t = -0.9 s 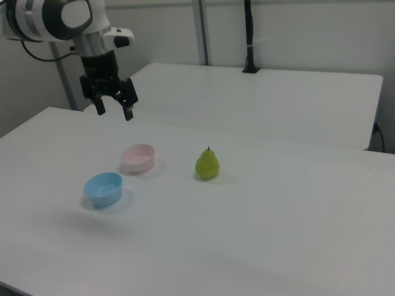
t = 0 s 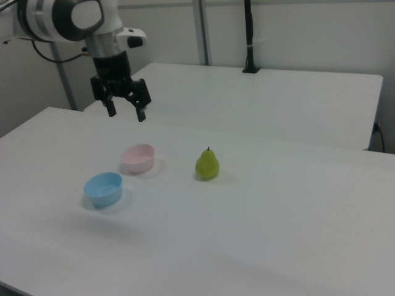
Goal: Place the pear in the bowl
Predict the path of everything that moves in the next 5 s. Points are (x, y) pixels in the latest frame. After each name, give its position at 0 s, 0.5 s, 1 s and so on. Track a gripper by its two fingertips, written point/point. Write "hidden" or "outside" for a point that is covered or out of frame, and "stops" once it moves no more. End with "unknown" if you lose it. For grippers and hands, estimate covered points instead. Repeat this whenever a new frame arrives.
green pear: (207, 165) (207, 165) (207, 165) (207, 165) (206, 164) (205, 158) (196, 148) (170, 141) (158, 146) (146, 150) (139, 153)
gripper: (141, 120)/(114, 116) (185, 131)/(157, 128) (211, 151)/(185, 148) (220, 160)/(195, 158) (218, 162)/(195, 160) (216, 161)/(199, 160) (207, 145)/(190, 144) (172, 137)/(158, 134) (146, 141)/(133, 138) (147, 148)/(133, 145) (148, 152)/(134, 149)

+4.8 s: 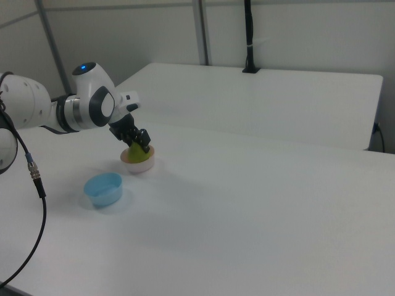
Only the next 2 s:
gripper: (147, 151)/(134, 148) (150, 148)/(130, 144) (147, 130)/(126, 127) (139, 121)/(116, 118) (135, 119)/(111, 114)

